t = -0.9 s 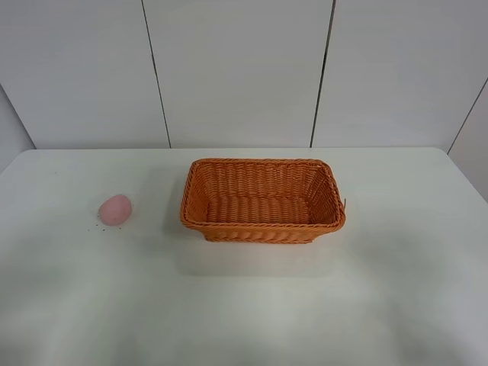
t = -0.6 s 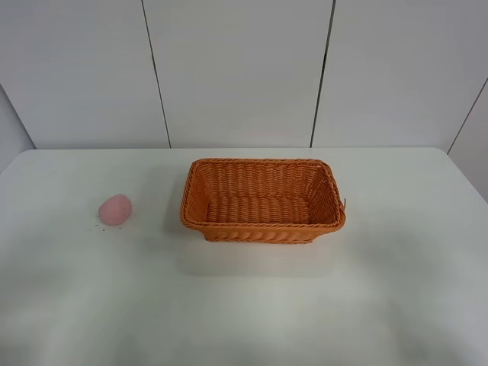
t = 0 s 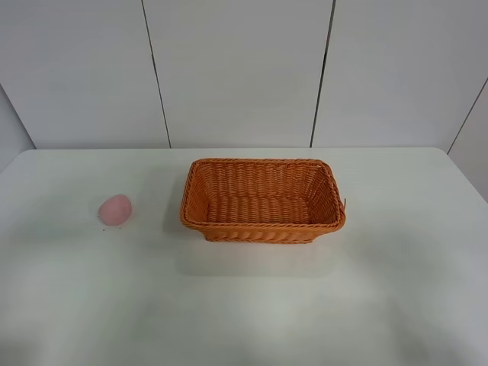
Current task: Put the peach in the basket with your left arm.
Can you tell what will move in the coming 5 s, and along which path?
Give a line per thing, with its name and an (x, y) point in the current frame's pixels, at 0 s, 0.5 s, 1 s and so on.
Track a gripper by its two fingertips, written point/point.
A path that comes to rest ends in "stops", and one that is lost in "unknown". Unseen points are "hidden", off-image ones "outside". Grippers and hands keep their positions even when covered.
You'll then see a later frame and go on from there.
pink peach: (115, 210) (115, 210) (115, 210) (115, 210) (114, 210) (112, 193) (129, 151) (200, 170) (252, 198) (255, 207) (258, 209)
black gripper: outside (17, 191)/(68, 191) (77, 186)/(114, 185) (95, 203)/(129, 200) (96, 209)/(126, 208) (102, 187)/(117, 192) (120, 143)/(135, 150) (193, 162)/(205, 170) (244, 189)/(260, 199) (238, 189)/(268, 201) (216, 157)/(251, 167)

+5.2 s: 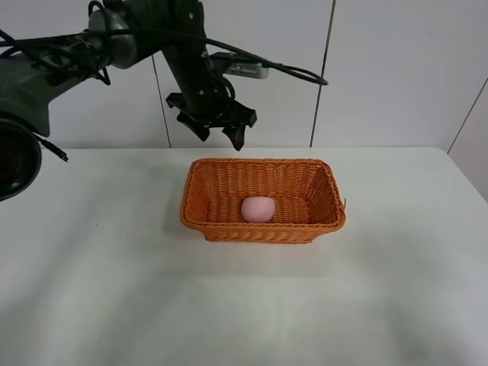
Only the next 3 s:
black gripper: (204, 140)/(238, 150) (113, 148)/(147, 151) (73, 177)/(113, 178) (33, 206)/(79, 206) outside outside outside

